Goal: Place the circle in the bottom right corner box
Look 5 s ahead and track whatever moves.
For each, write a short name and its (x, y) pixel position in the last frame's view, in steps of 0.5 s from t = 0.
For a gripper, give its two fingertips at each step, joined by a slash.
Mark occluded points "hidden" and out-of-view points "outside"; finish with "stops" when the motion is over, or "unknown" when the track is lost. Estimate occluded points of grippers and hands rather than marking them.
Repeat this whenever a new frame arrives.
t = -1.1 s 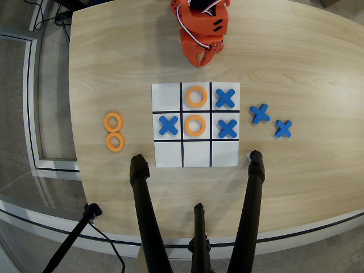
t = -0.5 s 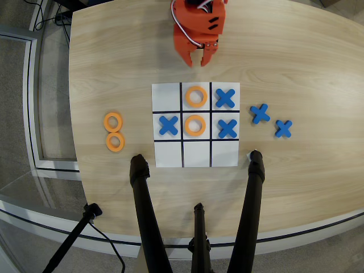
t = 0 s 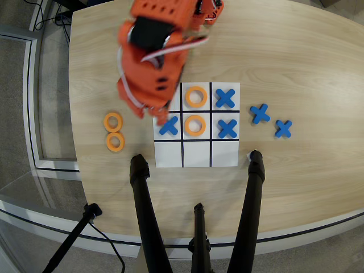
orange ring: (113, 122) hidden hidden hidden hidden hidden (122, 86) hidden hidden hidden hidden
gripper: (152, 122)/(142, 118) (110, 130)/(103, 124) (117, 127)/(107, 120) (120, 129)/(109, 122) (120, 126)/(109, 119) (122, 111)/(112, 104) (132, 86)/(126, 80) (137, 91)/(135, 89) (189, 101)/(187, 100) (183, 102)/(181, 101) (178, 105)/(176, 103)

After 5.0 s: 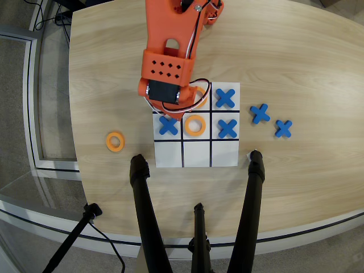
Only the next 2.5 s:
gripper: (178, 105)/(176, 103) (179, 103)/(177, 102) (171, 117)/(165, 113) (196, 74)/(187, 73) (195, 63)/(195, 63) (142, 20)/(142, 20)

